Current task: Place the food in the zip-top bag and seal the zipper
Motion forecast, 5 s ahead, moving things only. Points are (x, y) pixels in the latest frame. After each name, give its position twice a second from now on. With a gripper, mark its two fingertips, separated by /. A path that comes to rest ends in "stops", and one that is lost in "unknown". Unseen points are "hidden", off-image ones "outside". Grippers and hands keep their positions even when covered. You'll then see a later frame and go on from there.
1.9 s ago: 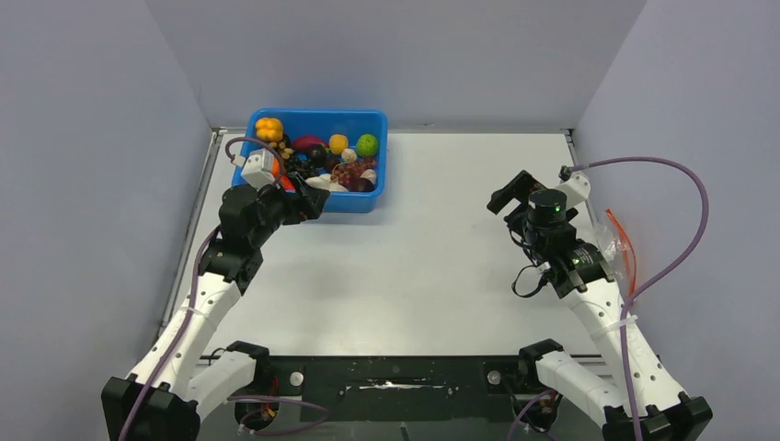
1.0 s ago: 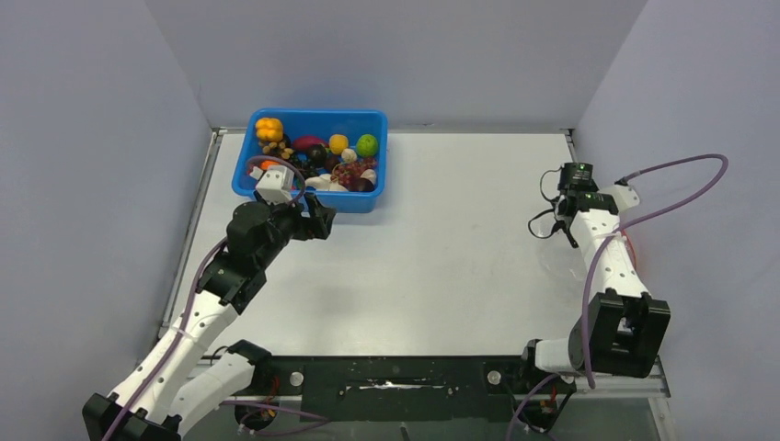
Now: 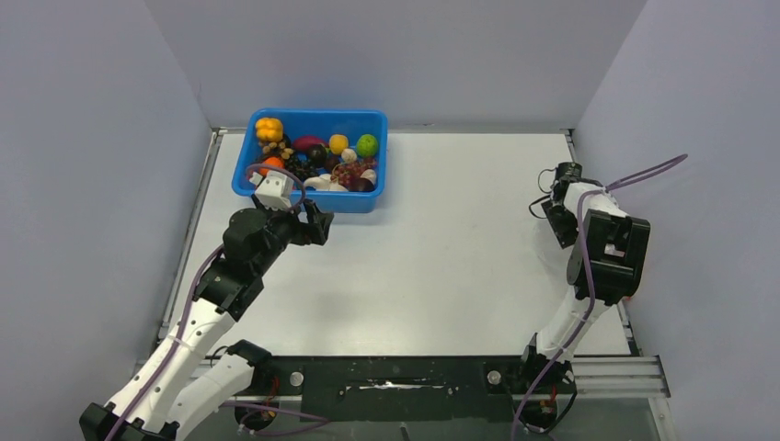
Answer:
clear zip-top bag with orange zipper: (590, 249) (590, 249) (578, 242) (569, 240) (564, 239) (557, 238) (537, 222) (505, 212) (449, 245) (410, 268) (404, 266)
robot's left gripper: (299, 207)/(331, 213) (298, 207)/(329, 213) (296, 208)/(328, 213) (295, 207)/(326, 213) (295, 207)/(326, 213) (293, 208)/(325, 213) (294, 209)/(324, 214) (311, 218)/(335, 231) (330, 213)/(350, 239) (340, 217)/(358, 239) (356, 235)/(362, 246)
robot's right gripper: (553, 221)/(566, 247) (550, 227)/(559, 242) (525, 216)/(526, 217) (508, 212)/(522, 220) (509, 214)/(530, 221) (516, 224)/(521, 225) (498, 212)/(500, 212) (470, 208)/(472, 207) (436, 241)/(438, 240) (430, 258)/(430, 256) (427, 255)/(427, 252)

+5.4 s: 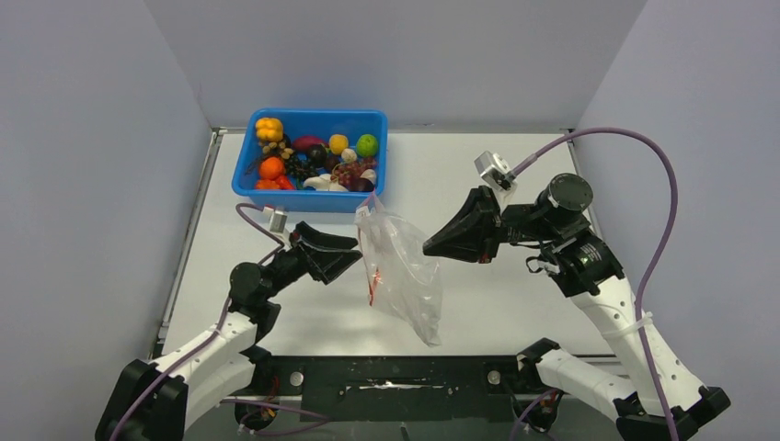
clear zip-top bag with orange zipper: (400, 266) (391, 261) (384, 254) (377, 243) (366, 234) (364, 233) (365, 234) (364, 230) (359, 230) (358, 230) (363, 247)
robot's left gripper: (357, 239)/(361, 251) (358, 244)/(358, 247) (342, 237)/(343, 238) (338, 229)/(338, 229) (332, 219)/(332, 218) (331, 214)/(331, 212) (334, 216)/(334, 215) (331, 214)/(331, 213) (330, 215)/(330, 213) (331, 217)/(331, 216) (330, 224)/(331, 216)
robot's right gripper: (424, 250)/(423, 247) (417, 249)/(417, 246) (423, 221)/(437, 206) (449, 204)/(479, 200) (386, 231)/(410, 225) (330, 249)/(354, 238) (327, 244)/(345, 235) (335, 236)/(337, 235) (329, 240)/(344, 230) (330, 244)/(339, 236) (344, 250)/(346, 248)

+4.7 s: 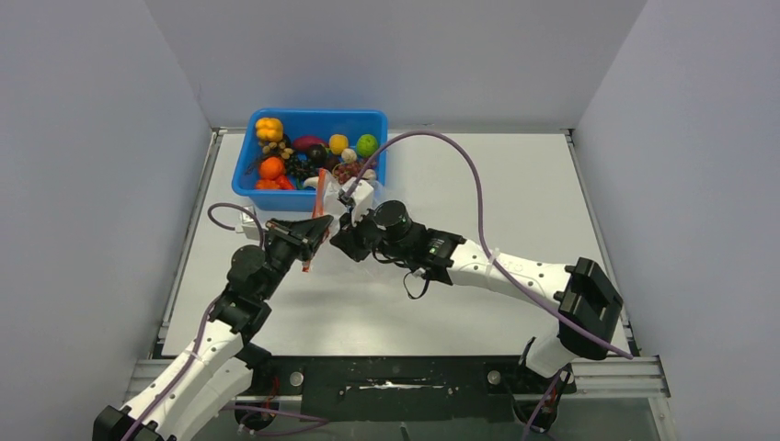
clear zip-top bag with orange zipper: (357, 230) (376, 239) (387, 231) (379, 234) (371, 237) (367, 237) (365, 236) (363, 235) (361, 236) (368, 236) (394, 229)
robot's left gripper: (330, 217)/(330, 216) (326, 229)/(332, 218) (320, 230)/(334, 222) (336, 228)/(350, 224) (346, 228)/(348, 227) (340, 224)/(342, 224) (338, 222)/(339, 222) (338, 222)/(339, 222) (338, 225)/(339, 225) (331, 228)/(332, 227) (337, 230)/(348, 227)
robot's right gripper: (332, 240)/(333, 238) (365, 241)/(366, 240) (382, 234)/(384, 232) (379, 252)/(380, 249) (385, 252)/(395, 239) (352, 224)/(375, 214) (349, 231)/(370, 222) (339, 230)/(362, 221) (355, 228)/(369, 222) (395, 217)/(398, 216) (408, 215)/(410, 215)

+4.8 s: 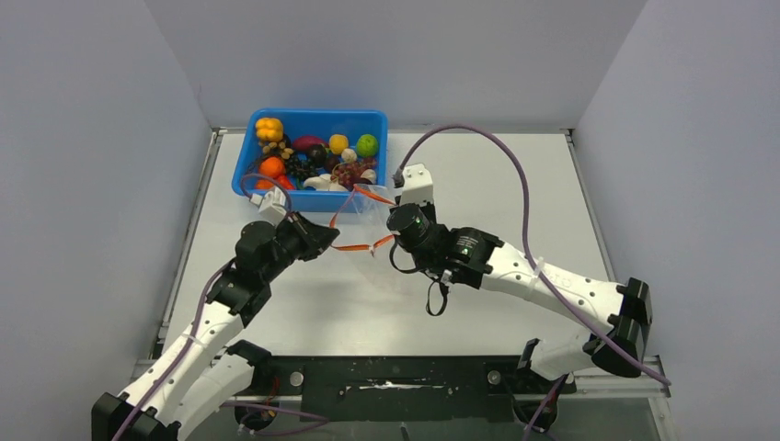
clear zip-top bag with orange zipper: (374, 235) (421, 221) (448, 228) (430, 229) (418, 229) (420, 227) (421, 226) (422, 224) (424, 222) (431, 222) (435, 221)
yellow bell pepper: (269, 129) (269, 129) (269, 129) hidden hidden (269, 129) (270, 129) (273, 129) (275, 128) (276, 122) (304, 124)
robot's left gripper: (336, 230)/(337, 230) (331, 219)/(351, 219) (291, 196)/(319, 192) (264, 166)/(290, 165) (244, 141)/(272, 141) (245, 131)/(270, 128) (249, 129)/(274, 126) (255, 126)/(276, 123) (263, 125)/(281, 123) (262, 120)/(281, 117) (282, 118)/(302, 115)
robot's right gripper: (407, 215)/(409, 214) (428, 211)/(431, 210) (439, 222)/(442, 221) (417, 227)/(419, 226) (415, 224)/(418, 223) (416, 223)/(418, 222) (417, 220)/(419, 219) (417, 220)/(420, 219) (420, 217)/(422, 216) (428, 217)/(430, 217) (434, 215)/(436, 215)

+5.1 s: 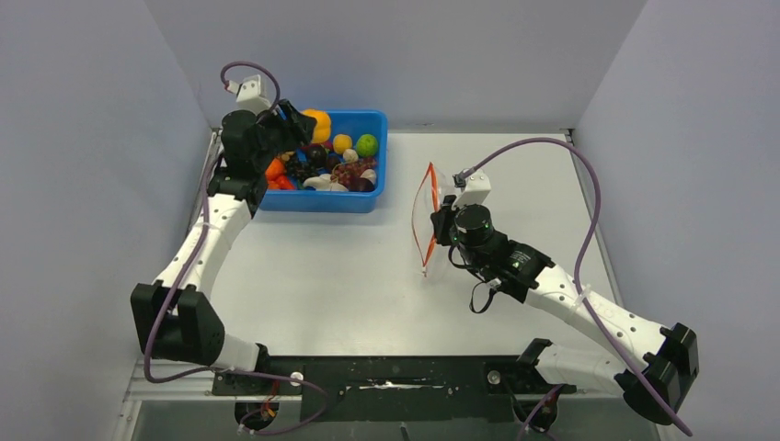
clear zip-top bag with orange zipper: (435, 220) (431, 216) (421, 218) (411, 220) (402, 224) (392, 229) (388, 228) (391, 227) (412, 217) (418, 222) (416, 230)
yellow bell pepper: (313, 125) (325, 171) (352, 196) (365, 207) (367, 214) (369, 220) (371, 222) (385, 246) (410, 248) (415, 251) (413, 256)
robot's left gripper: (293, 123)/(312, 119) (307, 166)/(323, 166) (338, 194)/(345, 194) (360, 205)/(363, 204) (360, 215)/(367, 213) (353, 214)/(363, 211) (354, 214)/(366, 210) (349, 204)/(363, 202) (333, 196)/(352, 196) (298, 175)/(324, 177) (267, 162)/(293, 170)
robot's right gripper: (434, 215)/(436, 215) (429, 210)/(431, 210) (416, 215)/(418, 215) (405, 213)/(407, 213) (396, 218)/(398, 218) (379, 224)/(381, 223) (378, 218)/(380, 217) (387, 214)/(389, 213) (411, 207)/(413, 207) (424, 209)/(427, 208) (423, 214)/(425, 213)

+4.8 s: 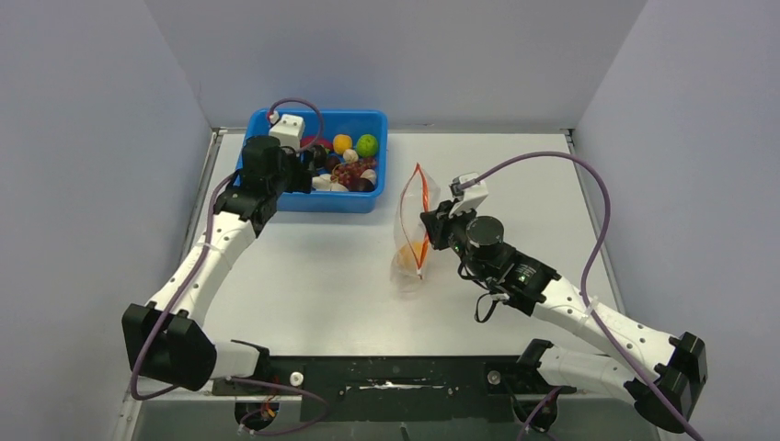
clear zip-top bag with orange zipper: (416, 230) (416, 230) (415, 228) (414, 227) (415, 228) (420, 227) (424, 227) (426, 227) (419, 225) (411, 222) (403, 220)
tan longan bunch on twigs: hidden (280, 151) (280, 151) (280, 151) hidden hidden hidden (296, 127) (310, 132) (326, 137) (344, 143)
robot's left gripper: (280, 166)/(307, 172) (251, 163)/(268, 170) (244, 152)/(257, 159) (248, 155)/(259, 161) (251, 159)/(261, 165) (260, 158)/(262, 159) (275, 150)/(277, 152) (279, 135)/(282, 136) (298, 145)/(300, 145) (324, 153)/(325, 153) (348, 166)/(348, 166)
robot's right gripper: (423, 214)/(425, 213) (423, 215)/(425, 214) (420, 218)/(422, 217) (418, 216)/(420, 215) (420, 216)/(422, 215) (425, 214)/(427, 213) (430, 217)/(432, 216) (432, 217)/(434, 216) (424, 220)/(426, 220) (413, 217)/(415, 217) (405, 201)/(407, 201)

